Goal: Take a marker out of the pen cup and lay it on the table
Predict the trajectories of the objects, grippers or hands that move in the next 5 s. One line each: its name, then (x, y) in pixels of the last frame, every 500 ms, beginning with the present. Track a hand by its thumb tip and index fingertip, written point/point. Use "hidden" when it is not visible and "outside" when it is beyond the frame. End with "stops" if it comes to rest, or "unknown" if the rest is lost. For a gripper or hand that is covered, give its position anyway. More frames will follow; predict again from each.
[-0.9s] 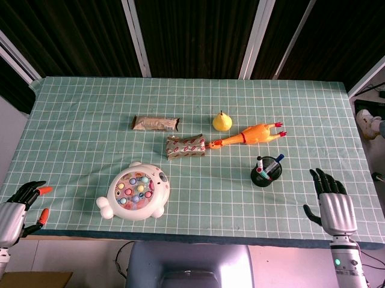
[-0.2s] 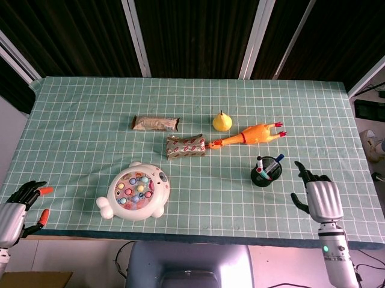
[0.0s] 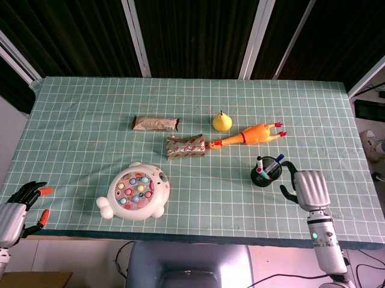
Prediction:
green marker with red cap: (264, 175) (264, 175) (264, 175) (264, 175) (265, 174) (265, 173) (262, 167) (246, 155) (237, 156) (234, 157) (234, 157)
right hand: (281, 185)/(282, 163) (265, 180)/(266, 167) (262, 177)/(262, 166) (262, 176)/(261, 166) (262, 175)/(261, 166) (261, 173)/(261, 165) (259, 166)/(256, 157) (241, 156)/(239, 146) (230, 160)/(226, 149) (234, 165)/(226, 136) (259, 168)/(261, 135)

